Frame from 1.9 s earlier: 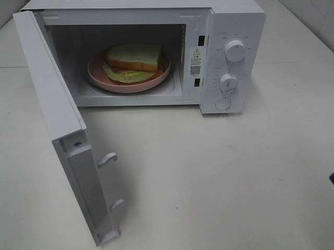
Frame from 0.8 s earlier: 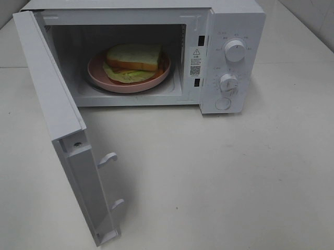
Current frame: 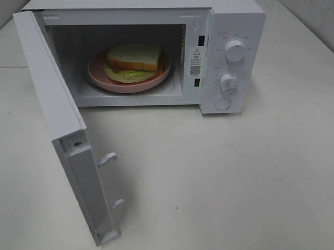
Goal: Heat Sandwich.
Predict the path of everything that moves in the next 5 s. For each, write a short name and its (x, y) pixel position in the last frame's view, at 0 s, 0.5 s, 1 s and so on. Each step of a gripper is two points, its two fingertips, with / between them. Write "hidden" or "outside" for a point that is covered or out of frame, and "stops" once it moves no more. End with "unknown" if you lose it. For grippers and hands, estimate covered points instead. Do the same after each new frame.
microwave door: (66, 120) (66, 120) (66, 120) (66, 120) (66, 120) (66, 120) (66, 120) (66, 120) (66, 120) (72, 115) (102, 94)
left gripper: outside outside outside outside outside outside outside outside outside (32, 81)/(34, 88) (65, 77)/(68, 83)

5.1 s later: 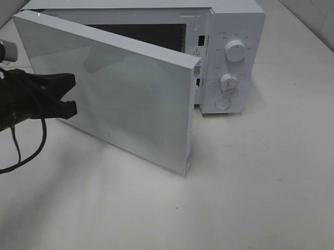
microwave door: (108, 90) (123, 70) (122, 68) (121, 66) stops
left gripper: (72, 76)/(75, 82) (102, 59)/(105, 65) (131, 48)/(134, 54) (153, 47)/(155, 53) (168, 46)/(170, 52) (175, 46)/(177, 51) (182, 45)/(184, 50) (177, 49)/(179, 55) (158, 62)/(160, 67) (141, 83)/(144, 89) (128, 115)/(131, 120)

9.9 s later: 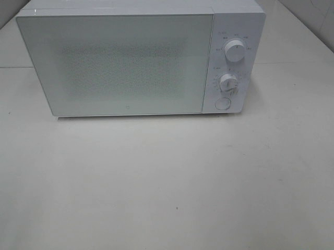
right gripper: outside outside outside (314, 56)/(333, 56) (300, 65)/(323, 66) (277, 80)/(305, 81) (254, 95)/(287, 97) (239, 109)/(274, 111) (235, 101)/(270, 102) (217, 93)/(250, 94) (210, 80)/(243, 81)

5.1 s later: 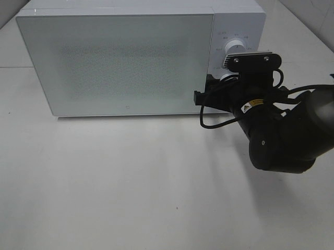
right gripper: (209, 79)/(242, 79) (212, 78)/(243, 78) (214, 82)/(244, 82) (219, 82)/(239, 82) (221, 80)/(237, 84) (222, 78)/(236, 87) (227, 75)/(232, 91) (231, 75)/(228, 91) (232, 75)/(227, 91) (232, 73)/(226, 94) (232, 71)/(225, 101)

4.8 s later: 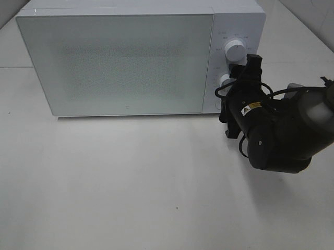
right gripper: (232, 68)/(225, 98) (231, 77)/(226, 107) (228, 85)/(234, 112) (226, 94)/(242, 118) (218, 114)/(239, 126) (205, 141)/(228, 136) (235, 139)/(259, 132) (268, 131)/(292, 125) outside outside outside

